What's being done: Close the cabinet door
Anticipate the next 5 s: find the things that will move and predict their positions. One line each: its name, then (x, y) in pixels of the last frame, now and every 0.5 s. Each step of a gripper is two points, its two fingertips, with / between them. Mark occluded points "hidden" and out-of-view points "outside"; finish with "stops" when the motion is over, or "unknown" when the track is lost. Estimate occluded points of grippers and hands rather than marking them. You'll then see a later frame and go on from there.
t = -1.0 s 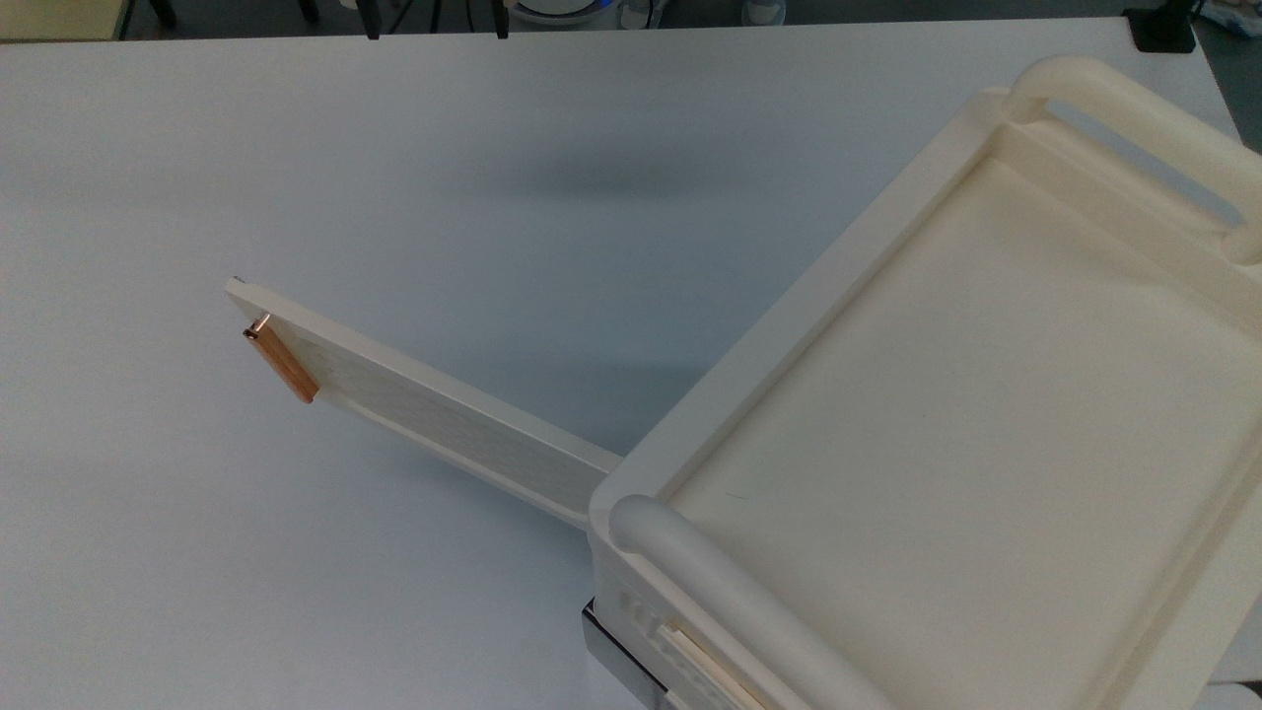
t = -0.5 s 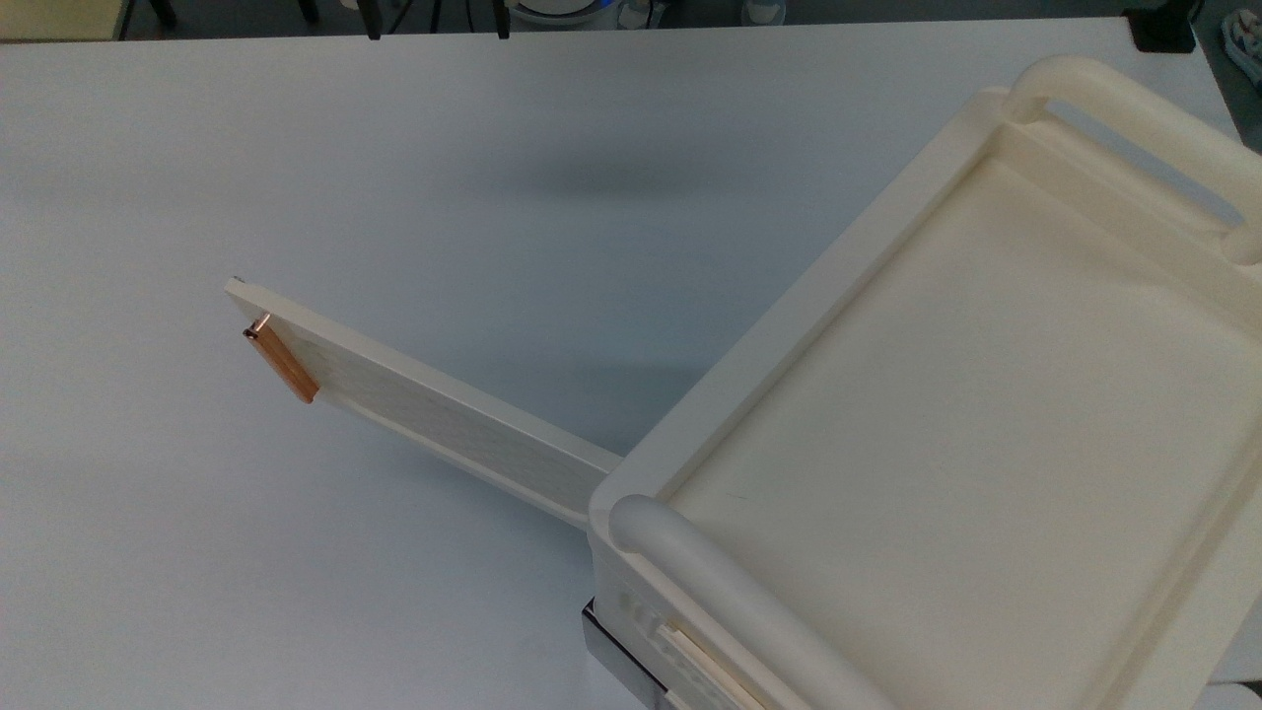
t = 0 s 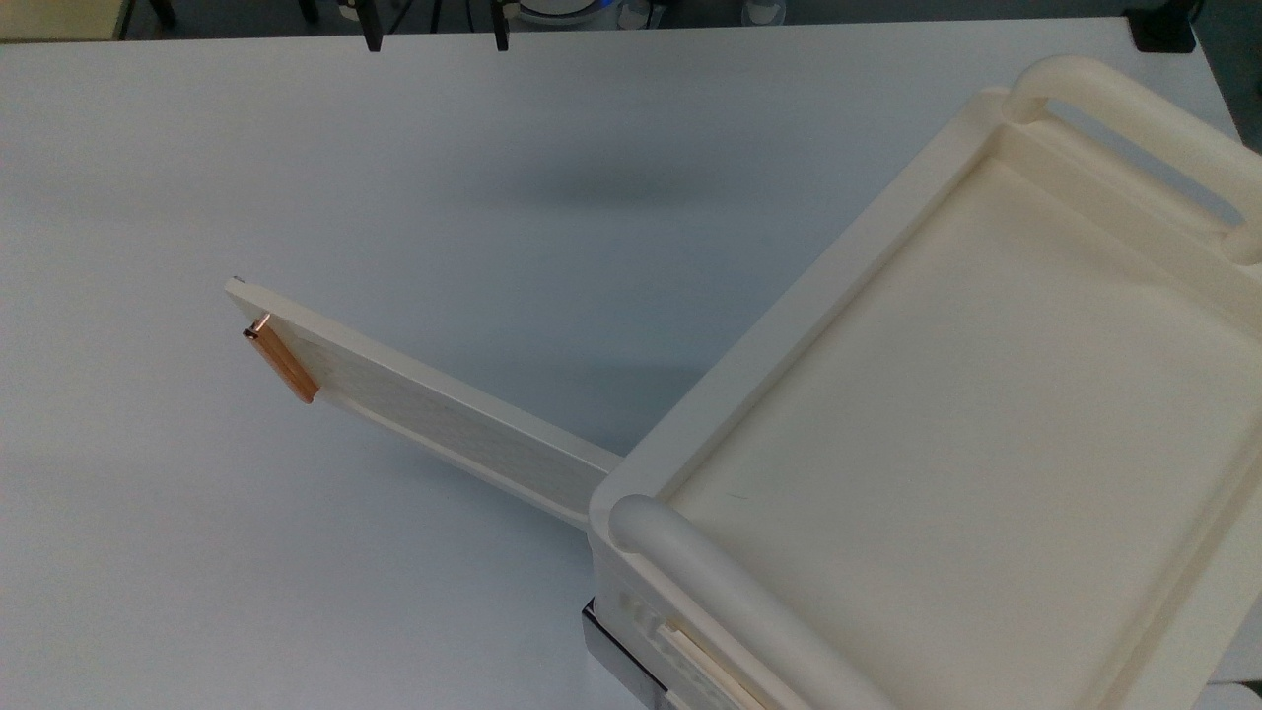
white cabinet door with copper handle: (438, 410) (438, 410) (438, 410) (438, 410) (438, 410) (444, 406) (494, 375) (694, 312) hidden hidden hidden
gripper: (381, 43)/(499, 42) (381, 117)/(412, 120) (333, 199)/(334, 199) (285, 281)/(286, 281) (278, 363)/(278, 364) (292, 345)/(293, 346) (364, 304)/(365, 304) (542, 272)/(543, 272) (775, 265)/(776, 265) (763, 265)/(764, 265) (613, 163)/(625, 164)

